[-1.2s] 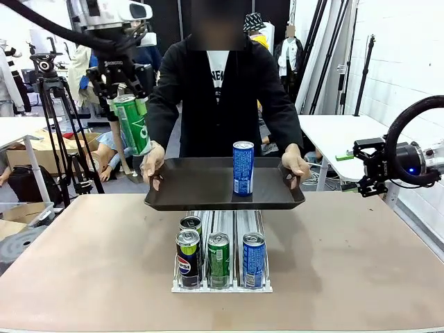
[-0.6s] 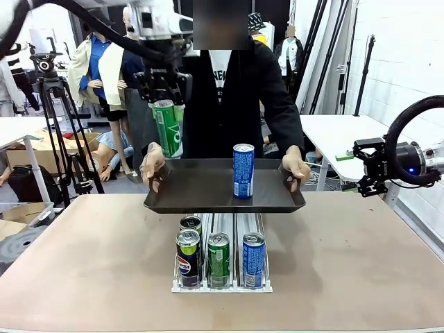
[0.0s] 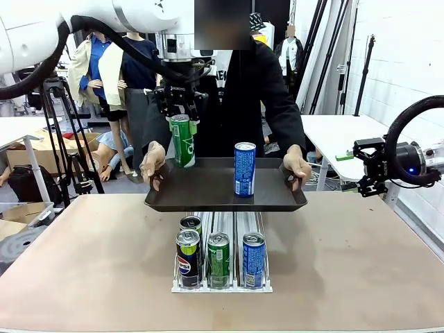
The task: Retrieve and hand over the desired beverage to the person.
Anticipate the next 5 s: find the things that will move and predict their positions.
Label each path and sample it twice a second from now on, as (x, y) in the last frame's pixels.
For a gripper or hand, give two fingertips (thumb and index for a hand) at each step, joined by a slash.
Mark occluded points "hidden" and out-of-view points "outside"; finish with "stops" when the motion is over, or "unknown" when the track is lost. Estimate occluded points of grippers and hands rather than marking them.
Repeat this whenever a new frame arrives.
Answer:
green soda can: (182, 141) (189, 153) (190, 156) (192, 159) (193, 160) (194, 159) (195, 159) (194, 158) (194, 157) (196, 144) (206, 114)
blue drink can: (244, 170) (246, 167) (245, 168) (244, 169) (244, 169) (246, 167) (245, 167) (245, 167) (245, 166) (245, 151) (247, 118)
dark serving tray: (225, 185) (227, 182) (226, 183) (225, 184) (225, 184) (226, 183) (226, 182) (226, 182) (225, 182) (227, 167) (232, 134)
hand on the left: (150, 175)/(157, 190) (151, 173)/(158, 188) (151, 174)/(158, 189) (151, 175)/(158, 191) (150, 175)/(158, 190) (151, 173)/(159, 188) (151, 172)/(159, 188) (151, 172)/(159, 187) (151, 171)/(159, 187) (154, 157)/(162, 172) (170, 125)/(178, 137)
hand on the right: (304, 175)/(293, 190) (305, 173)/(295, 188) (305, 174)/(294, 189) (305, 174)/(294, 190) (305, 174)/(294, 189) (305, 173)/(295, 188) (306, 173)/(295, 188) (305, 172)/(294, 188) (305, 172)/(294, 187) (302, 157)/(292, 172) (293, 124)/(287, 137)
robot's left gripper: (192, 134)/(175, 131) (198, 145)/(181, 141) (201, 151)/(185, 147) (201, 150)/(185, 146) (204, 136)/(180, 131) (204, 127)/(177, 122) (205, 127)/(178, 122) (205, 127)/(178, 122) (199, 120)/(172, 118) (173, 105)/(146, 113) (118, 110)/(97, 128)

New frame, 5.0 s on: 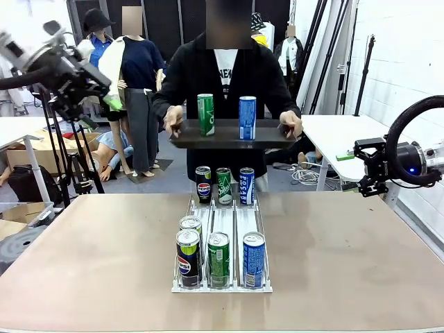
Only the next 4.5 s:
green soda can: (206, 114) (244, 101) (295, 103) (327, 109) (348, 120) (358, 129) stops
blue drink can: (247, 118) (280, 101) (319, 100) (335, 104) (351, 115) (359, 123) stops
dark serving tray: (232, 134) (266, 114) (306, 113) (330, 116) (345, 126) (351, 133) stops
hand on the left: (170, 125)/(178, 137) (216, 112)/(223, 122) (288, 113)/(293, 122) (334, 120)/(334, 128) (357, 130)/(356, 138) (368, 135)/(366, 142) (343, 141)/(339, 150) (289, 160)/(285, 168) (271, 171)/(267, 177) (278, 172)/(274, 177)
hand on the right: (293, 124)/(287, 137) (312, 106)/(307, 116) (323, 101)/(320, 108) (326, 105)/(325, 110) (337, 114)/(337, 120) (338, 121)/(338, 126) (323, 119)/(320, 124) outside outside outside
robot's left gripper: (118, 110)/(97, 128) (115, 138)/(105, 160) (113, 150)/(108, 172) (120, 156)/(117, 179) (120, 158)/(119, 181) (111, 163)/(111, 186) (108, 163)/(108, 187) stops

